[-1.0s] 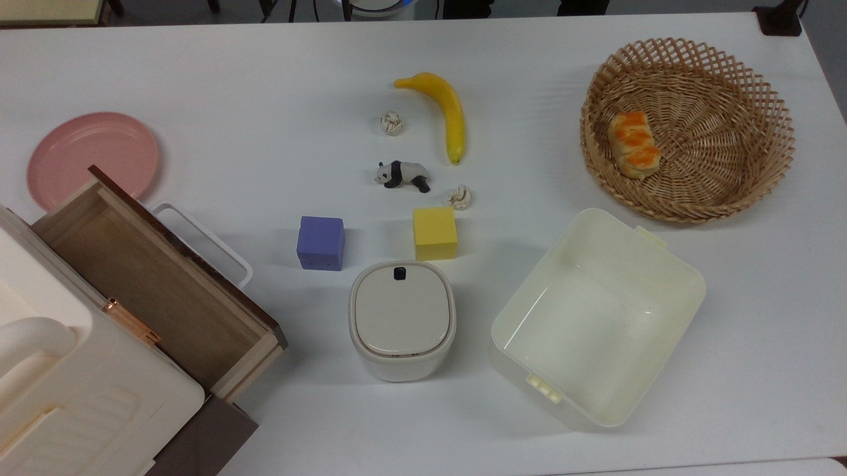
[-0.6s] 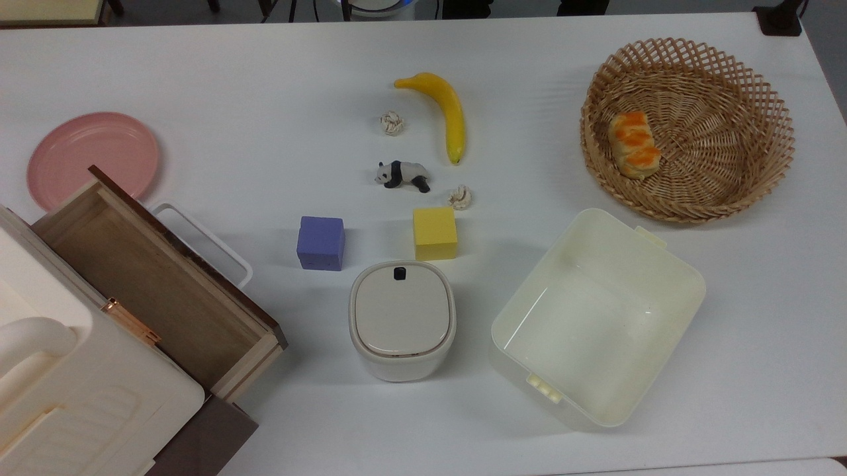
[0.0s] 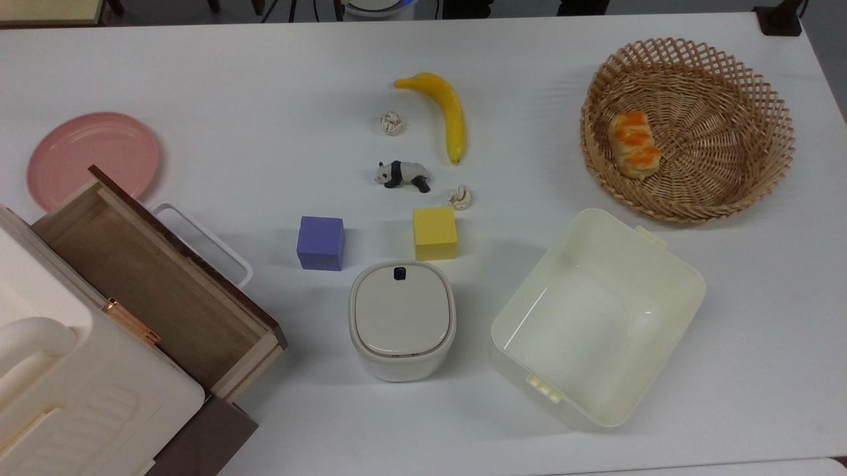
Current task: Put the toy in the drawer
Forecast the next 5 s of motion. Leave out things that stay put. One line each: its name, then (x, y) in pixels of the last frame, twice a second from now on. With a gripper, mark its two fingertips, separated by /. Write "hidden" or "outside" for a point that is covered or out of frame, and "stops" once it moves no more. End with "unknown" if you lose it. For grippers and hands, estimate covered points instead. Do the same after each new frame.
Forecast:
panda toy: (404, 176) (404, 176) (404, 176) (404, 176) (404, 176) (404, 176) (404, 176) (404, 176) (404, 176) (398, 171) (367, 167)
gripper: (263, 11)/(336, 16) (266, 16)/(339, 20) (271, 30)/(342, 35) (280, 54)/(349, 58) (294, 82)/(359, 84) (310, 105)/(373, 107) (330, 134)/(389, 133) (369, 167)/(418, 145) (390, 182)/(420, 150) (405, 181)/(418, 165) (370, 175)/(387, 160)

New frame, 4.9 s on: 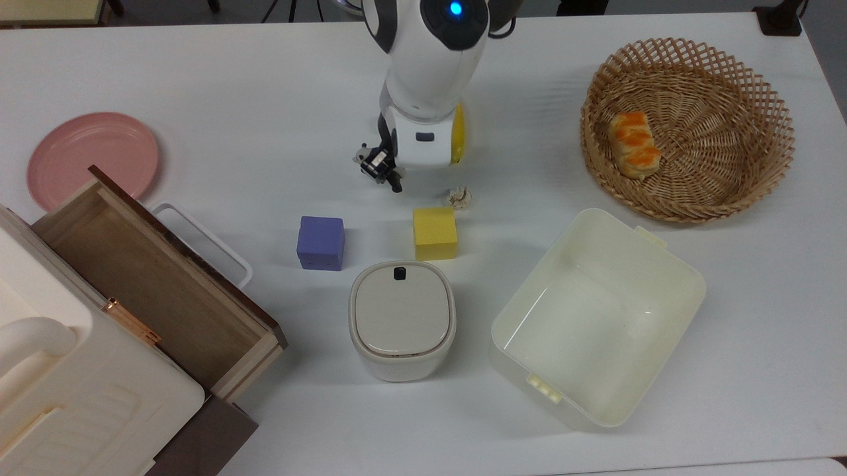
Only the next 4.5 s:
panda toy: (379, 167) (331, 168) (273, 184) (182, 230) (158, 286) (180, 316) (189, 324) stops
gripper: (380, 177)/(396, 161) (331, 178)/(353, 164) (264, 180)/(292, 169) (177, 249)/(209, 241) (117, 256)/(158, 246) (109, 251)/(176, 238) (208, 215)/(275, 206) (274, 87)/(353, 82) (295, 29)/(370, 29) (274, 19)/(350, 22)

